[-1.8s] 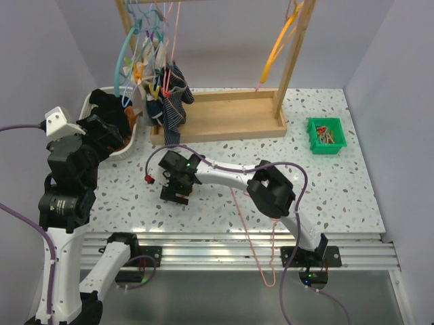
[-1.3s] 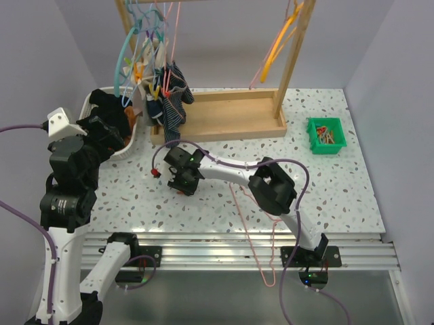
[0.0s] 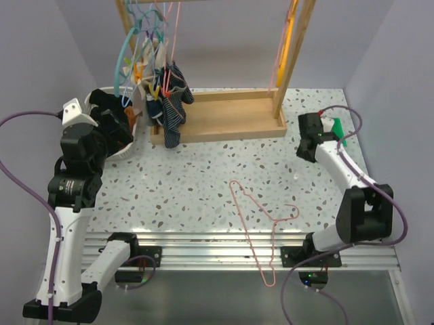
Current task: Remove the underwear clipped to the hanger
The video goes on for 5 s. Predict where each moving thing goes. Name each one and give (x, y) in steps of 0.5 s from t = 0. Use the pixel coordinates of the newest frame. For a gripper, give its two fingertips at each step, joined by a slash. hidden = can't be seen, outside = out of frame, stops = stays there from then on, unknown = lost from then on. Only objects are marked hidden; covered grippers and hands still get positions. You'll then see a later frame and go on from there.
pink wire hanger: (261, 227) (261, 227) (261, 227) (261, 227) (261, 227) (259, 228) (252, 216) (247, 210) (235, 219) (229, 219) (221, 210)
robot's left gripper: (102, 139)/(127, 126) (108, 138)/(132, 125) (125, 137)/(148, 127) (139, 142)/(159, 135) (140, 144)/(160, 137) (140, 144)/(160, 137) (146, 145)/(165, 139) (178, 165)/(193, 170) (189, 172)/(204, 189) (204, 187)/(210, 206) (207, 199)/(207, 200)
robot's right gripper: (306, 157)/(309, 158) (323, 122)/(332, 128) (317, 131)/(336, 143) (273, 199)/(290, 202) (273, 236)/(289, 238) (269, 238)/(275, 238) (266, 223)/(266, 223) (265, 212)/(265, 212) (253, 220)/(253, 219) (247, 216)/(247, 216) (241, 217)/(255, 207)

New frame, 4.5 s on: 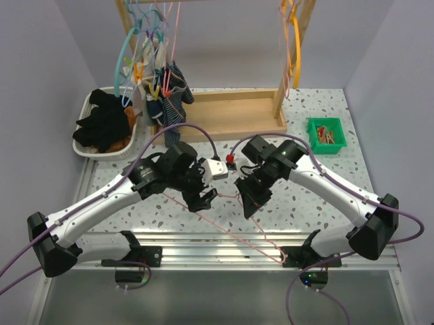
pink wire hanger: (229, 219) (221, 210) (212, 200) (203, 192) (189, 196) (186, 193) (189, 190) (212, 172) (252, 98) (265, 61) (265, 44)
robot's left gripper: (204, 187)/(210, 206) (207, 199)/(207, 200) (193, 193)/(194, 193) (182, 196)/(182, 196) (168, 201)/(169, 202) (166, 199)/(166, 200) (149, 179)/(166, 202) (115, 146)/(146, 152) (131, 141)/(161, 144) (141, 144)/(170, 146) (139, 145)/(167, 146)
robot's right gripper: (247, 216)/(247, 216) (241, 217)/(255, 207) (248, 189)/(269, 185) (247, 205)/(256, 191) (252, 229)/(250, 212) (249, 228)/(248, 225) (248, 225)/(248, 225) (251, 213)/(251, 213) (278, 152)/(278, 152) (267, 87)/(268, 87) (263, 86)/(263, 86)

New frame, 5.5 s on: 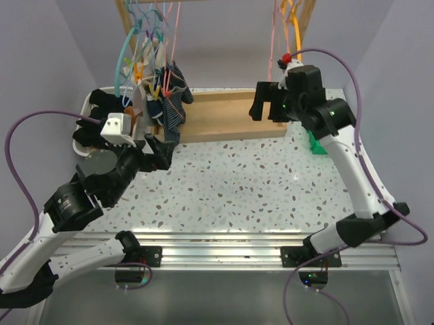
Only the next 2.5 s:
pink wire hanger: (273, 39) (260, 45) (263, 43) (265, 42) stops
robot's left gripper: (146, 140)/(174, 142) (168, 130)/(195, 133) (181, 128)/(207, 132) (186, 129)/(212, 134) (184, 129)/(210, 134) (181, 127)/(207, 132)
robot's right gripper: (251, 112)/(278, 112) (267, 150)/(289, 142) (279, 166)/(300, 156) (279, 164)/(299, 154) stops

